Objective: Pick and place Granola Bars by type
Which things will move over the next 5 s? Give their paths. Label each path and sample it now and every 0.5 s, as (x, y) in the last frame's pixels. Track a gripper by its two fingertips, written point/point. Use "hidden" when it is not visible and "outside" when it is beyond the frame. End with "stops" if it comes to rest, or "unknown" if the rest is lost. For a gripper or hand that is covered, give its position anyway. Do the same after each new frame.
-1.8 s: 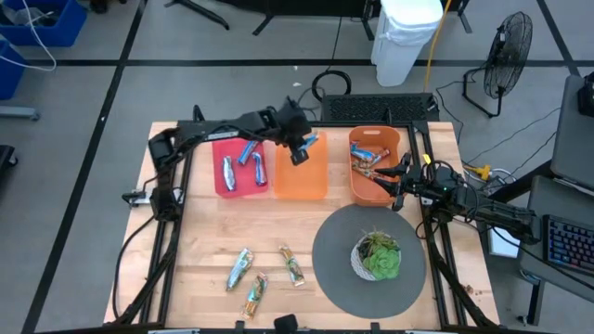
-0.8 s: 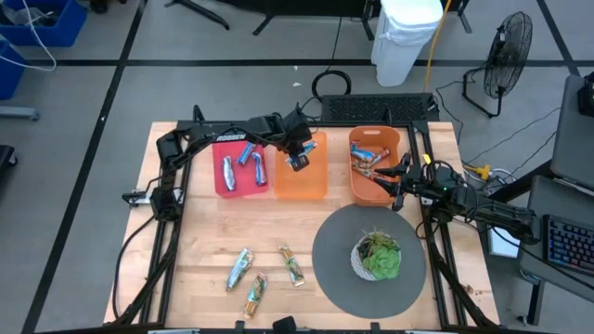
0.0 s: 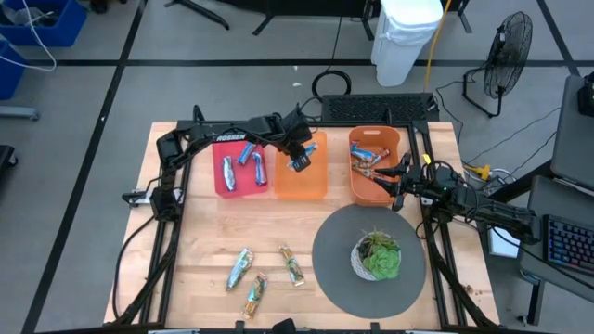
robot's left gripper: (304, 151)/(305, 153) (306, 154)/(308, 160) (309, 211)/(307, 219) (276, 257)/(278, 267) (245, 265)/(251, 272) (222, 268)/(229, 274) (231, 277)/(238, 282) (237, 278)/(245, 283) (238, 277)/(246, 281) (236, 274)/(244, 277) (238, 271)/(242, 274)

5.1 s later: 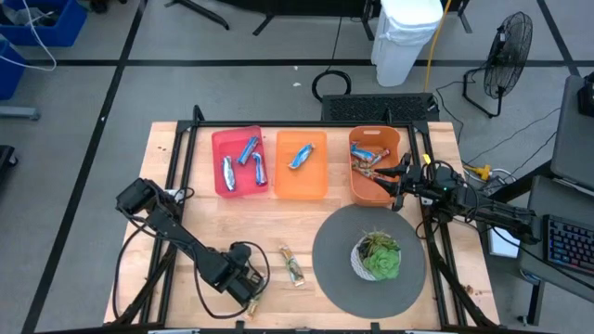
silver and green granola bar: hidden (236, 241) (246, 215) (263, 208) (274, 186) (285, 163) (294, 144) (295, 138) (299, 136) (301, 147) (299, 164)
robot's left gripper: (239, 270)/(240, 271) (232, 239)/(232, 239) (245, 210)/(245, 210) (265, 209)/(265, 209) (263, 177)/(263, 177) (285, 133)/(285, 133) (296, 148)/(296, 148) (295, 140)/(295, 140) (294, 141)/(294, 141) (303, 148)/(303, 148) (292, 168)/(292, 169)

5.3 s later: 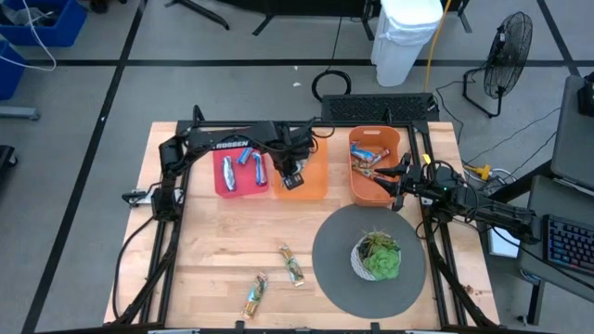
robot's left gripper: (291, 172)/(291, 172) (291, 173)/(291, 173) (292, 170)/(293, 174) (304, 184)/(305, 186) (286, 252)/(286, 252) (267, 289)/(268, 291) (247, 295)/(248, 297) (251, 294)/(257, 300) (253, 288)/(261, 295) (246, 287)/(254, 293) (253, 287)/(254, 288)

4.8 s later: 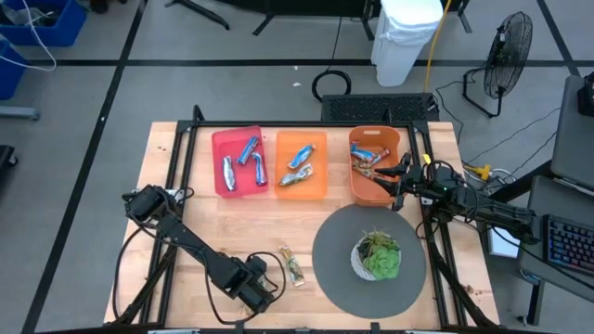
gold and green granola bar: (254, 295) hidden hidden (282, 274) (264, 243) (272, 225) (275, 211) (276, 208) (285, 199) (301, 172) (308, 155)
robot's left gripper: (248, 288)/(254, 293) (263, 272)/(263, 272) (274, 276)/(274, 276) (282, 274)/(282, 275) (265, 243)/(265, 243) (274, 224)/(274, 224) (277, 207)/(277, 207) (277, 207)/(277, 207) (284, 198)/(284, 198) (305, 167)/(305, 168) (310, 148)/(310, 148)

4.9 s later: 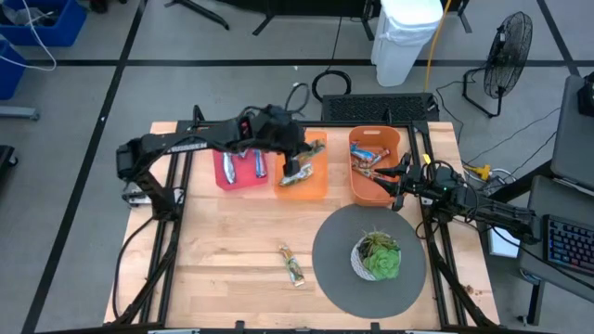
gold and green granola bar: (308, 152) (308, 166) (310, 171) (308, 178) stops
robot's left gripper: (311, 147)/(311, 147) (312, 162)/(312, 162) (312, 167)/(312, 167) (310, 178)/(310, 178) (309, 176)/(310, 177) (309, 173)/(309, 174) (312, 198)/(312, 199) (292, 256)/(292, 258) (287, 262)/(287, 263) (278, 242)/(277, 243) (283, 243)/(277, 250)

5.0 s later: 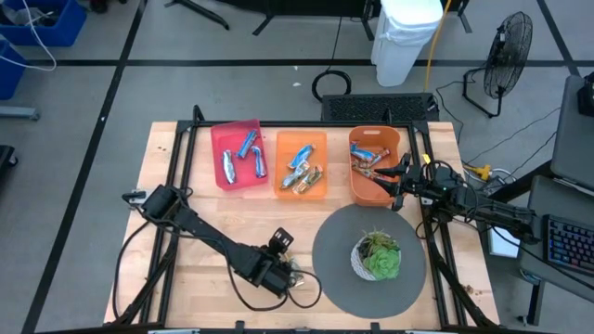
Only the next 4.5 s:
gold and green granola bar: (291, 265) (291, 265) (291, 265) (291, 265) (291, 265) (291, 264) hidden hidden hidden (263, 157)
robot's left gripper: (283, 243)/(277, 250) (288, 247)/(282, 255) (291, 250)/(285, 258) (291, 250)/(285, 257) (291, 249)/(285, 257) (290, 249)/(285, 256) (287, 252)/(287, 252) (294, 241)/(294, 242) (273, 184)/(273, 184) (273, 153)/(273, 153)

